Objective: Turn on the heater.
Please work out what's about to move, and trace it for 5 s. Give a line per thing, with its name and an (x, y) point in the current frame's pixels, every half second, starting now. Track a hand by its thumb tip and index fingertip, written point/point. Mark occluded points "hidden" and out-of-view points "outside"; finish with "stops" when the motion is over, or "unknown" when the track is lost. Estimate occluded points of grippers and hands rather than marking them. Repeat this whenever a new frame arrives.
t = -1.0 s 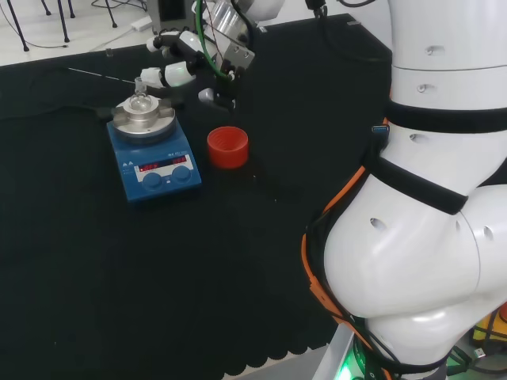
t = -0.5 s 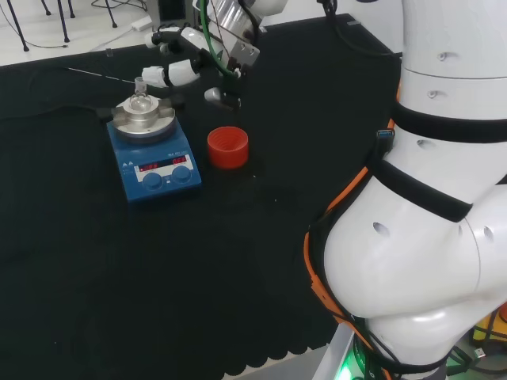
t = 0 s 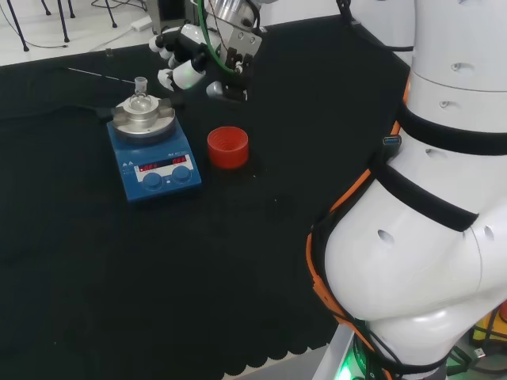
five-fingered robot hand: (211, 91)/(165, 80) (215, 98)/(175, 100) (208, 115)/(181, 127) (194, 130)/(171, 144) (187, 141)/(170, 156) (185, 144)/(175, 158) (182, 140)/(176, 158) (173, 142)/(173, 164) (183, 150)/(185, 170) (179, 154)/(183, 176) (177, 159)/(182, 181)

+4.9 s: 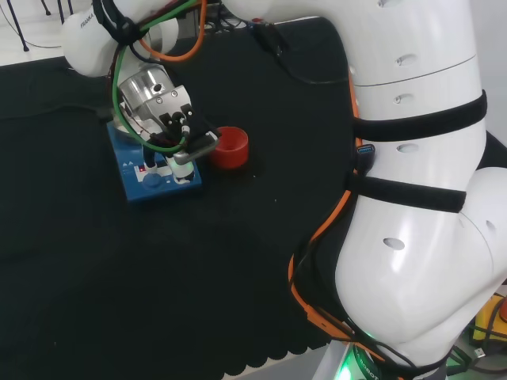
five-fingered robot hand: (178, 159)/(182, 180) (174, 160)/(179, 183) (176, 161)/(179, 184) (173, 161)/(179, 184) (177, 165)/(180, 188) (181, 163)/(179, 188) (178, 162)/(181, 187) (181, 162)/(183, 187) (180, 164)/(184, 188) (177, 156)/(181, 179) (178, 142)/(183, 166)

